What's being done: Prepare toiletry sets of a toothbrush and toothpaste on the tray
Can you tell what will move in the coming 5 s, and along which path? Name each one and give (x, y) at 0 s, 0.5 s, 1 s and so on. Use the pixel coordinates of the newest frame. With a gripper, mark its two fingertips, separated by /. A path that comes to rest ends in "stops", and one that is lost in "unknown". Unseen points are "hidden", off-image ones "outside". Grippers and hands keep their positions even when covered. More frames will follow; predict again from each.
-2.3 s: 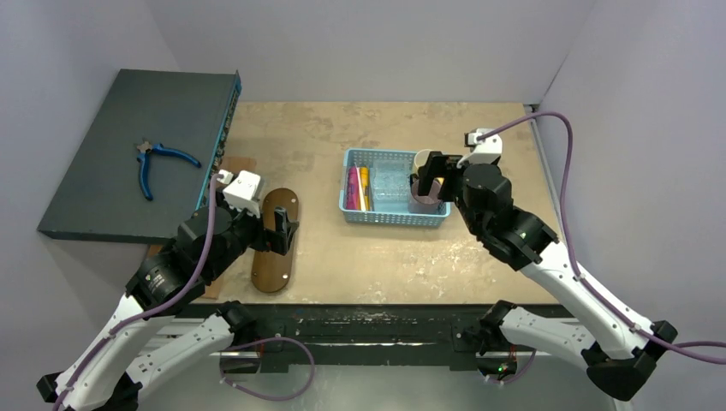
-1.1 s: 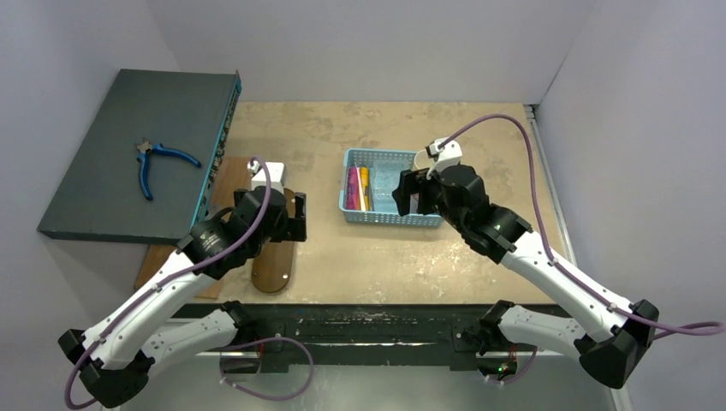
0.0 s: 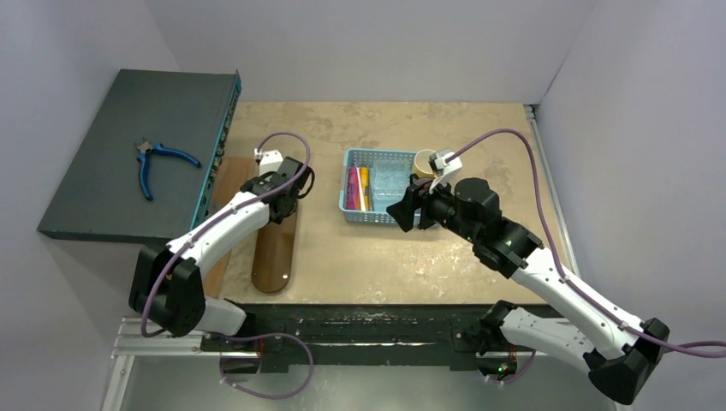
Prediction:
oval wooden tray: (275, 240) (275, 240) (276, 240) (277, 241) (282, 242) (290, 247) (302, 259) (310, 274) (313, 281) stops
robot's left gripper: (270, 210)/(271, 210) (259, 205)/(260, 205) (251, 205)/(252, 205) (259, 212)/(260, 212) (268, 212)/(269, 212) (281, 221)/(282, 221) (295, 232)/(296, 232) (324, 242)/(324, 242) (343, 246)/(343, 246) (327, 228)/(334, 231) (301, 260)/(318, 263)
robot's right gripper: (388, 207)/(409, 197) (386, 210)/(405, 199) (386, 210)/(405, 199) (387, 210)/(406, 199) (387, 211)/(406, 200) (388, 215)/(408, 204) (389, 220)/(410, 210) (390, 230)/(412, 221) (387, 246)/(410, 241) (374, 258)/(394, 254) (369, 262)/(384, 259)

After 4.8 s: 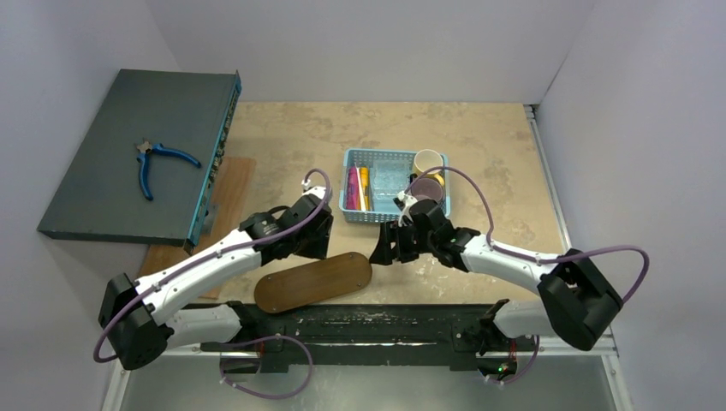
oval wooden tray: (313, 283) (313, 283) (313, 282) (314, 282) (330, 278) (342, 262) (350, 257) (354, 258) (356, 259) stops
robot's left gripper: (310, 246)/(324, 249) (295, 277)/(312, 278) (296, 279)/(315, 280) (296, 279)/(316, 281) (297, 275)/(318, 277) (298, 272)/(320, 274) (288, 260)/(312, 260) (292, 235)/(314, 232) (298, 235)/(313, 233) (302, 238)/(316, 236) (307, 247)/(319, 245)
robot's right gripper: (370, 260)/(387, 256) (367, 266)/(381, 263) (366, 259)/(378, 257) (370, 257)/(379, 255) (384, 251)/(389, 250) (397, 254)/(402, 254) (412, 257)/(417, 257) (406, 245)/(412, 245) (404, 248)/(411, 248) (406, 256)/(415, 256) (409, 264)/(420, 265)

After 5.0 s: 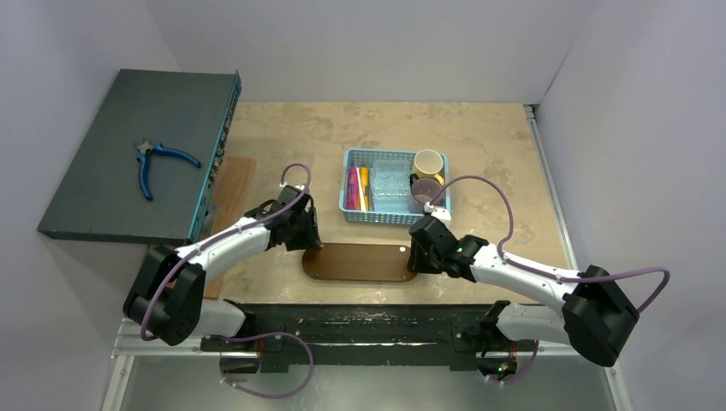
light blue plastic basket: (395, 186) (395, 186) (395, 186) (395, 186) (395, 186) (395, 186) (395, 186) (395, 186) (381, 188) (371, 191) (366, 190)
purple mug: (425, 195) (425, 195) (425, 195) (425, 195) (425, 195) (425, 195) (425, 195) (425, 195) (411, 194) (401, 196) (396, 196)
yellow mug: (428, 167) (428, 167) (428, 167) (428, 167) (428, 167) (428, 167) (428, 167) (427, 166) (410, 165) (398, 167) (394, 167)
pink toothpaste tube: (352, 188) (352, 188) (352, 188) (352, 188) (352, 188) (352, 188) (352, 188) (352, 188) (338, 193) (328, 198) (323, 196)
yellow toothpaste tube: (364, 187) (364, 187) (364, 187) (364, 187) (364, 187) (364, 187) (364, 187) (364, 187) (350, 191) (340, 196) (336, 194)
robot's left gripper: (307, 246)/(319, 245) (314, 253)/(326, 253) (303, 244)/(322, 243) (288, 222)/(312, 221) (270, 221)/(299, 224) (266, 225)/(302, 231) (266, 226)/(301, 232) (265, 226)/(300, 232) stops
robot's right gripper: (409, 264)/(420, 265) (417, 263)/(429, 264) (420, 237)/(435, 240) (442, 192)/(458, 195) (451, 178)/(463, 180) (445, 185)/(456, 187) (445, 188)/(453, 189) (444, 188)/(447, 189) (429, 185)/(432, 185) (414, 190)/(417, 190) (414, 191)/(417, 191)

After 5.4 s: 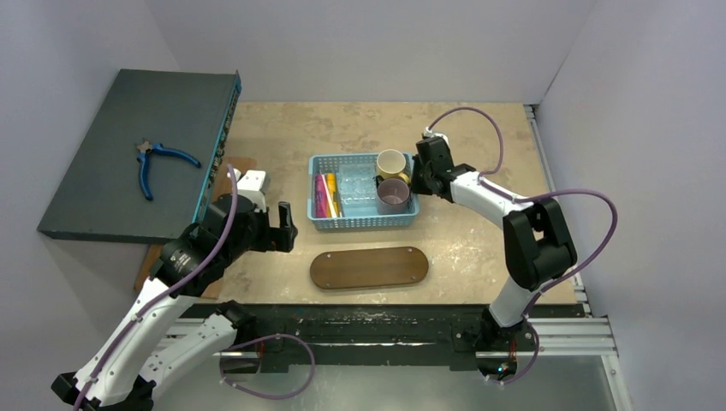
robot's left gripper: (258, 226)/(295, 231) (258, 226)/(295, 231) (258, 226)/(295, 231) (257, 226)/(294, 231) (257, 226)/(294, 231) (257, 226)/(294, 231) (258, 226)/(294, 231) (257, 226)/(294, 231) (251, 225)/(289, 230) (237, 227)/(275, 230) (224, 228)/(261, 230)
robot's right gripper: (412, 187)/(415, 187) (414, 173)/(425, 175) (399, 159)/(413, 156) (374, 183)/(387, 176) (373, 198)/(384, 191) (377, 205)/(383, 201) (379, 204)/(380, 203) (385, 190)/(386, 189) (369, 202)/(370, 201) (348, 237)/(349, 236) (334, 260)/(334, 259)

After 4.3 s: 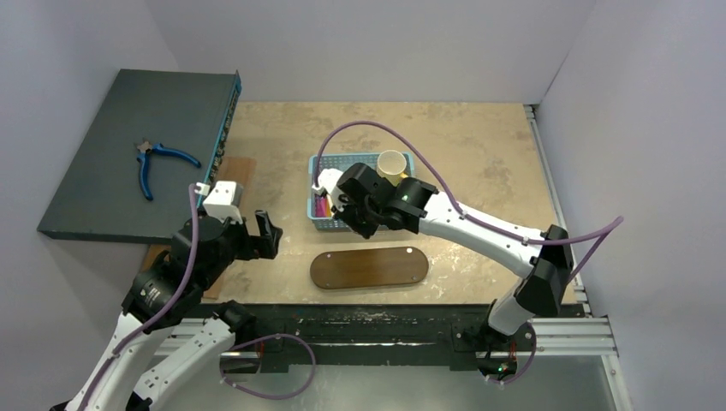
robot's left gripper: (242, 226)/(280, 230) (227, 227)/(265, 229) (220, 228)/(258, 230) stops
robot's right gripper: (355, 226)/(355, 225) (338, 253)/(339, 252) (330, 271)/(330, 270) (322, 275)/(323, 274) (320, 278)/(320, 277) (319, 278)/(319, 277) (319, 278)/(319, 277) (318, 280)/(319, 277) (315, 277)/(318, 268) (322, 239)/(328, 228) (354, 172)/(364, 165)

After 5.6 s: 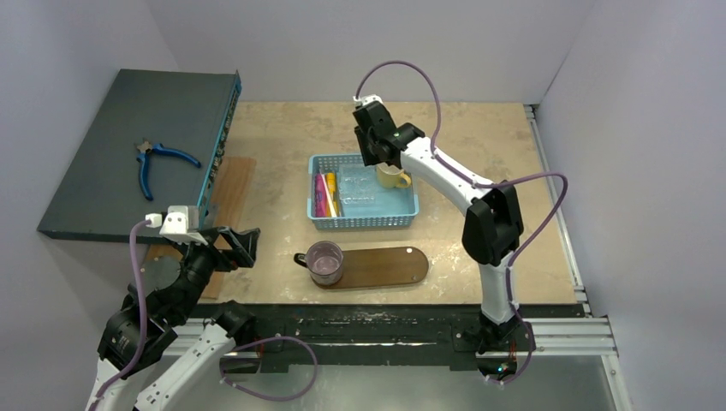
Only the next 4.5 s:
yellow mug: (392, 168) (392, 168) (392, 168) (392, 168) (398, 164) (407, 160) (412, 203) (413, 233) (416, 246) (419, 250)
robot's right gripper: (369, 157)/(378, 154) (375, 157)/(384, 156) (377, 158)/(384, 157) (378, 166)/(380, 165) (380, 167)/(381, 167) (392, 158)/(392, 158) (394, 202)/(395, 202) (401, 236)/(401, 236) (404, 247)/(404, 247) (405, 251)/(405, 251)

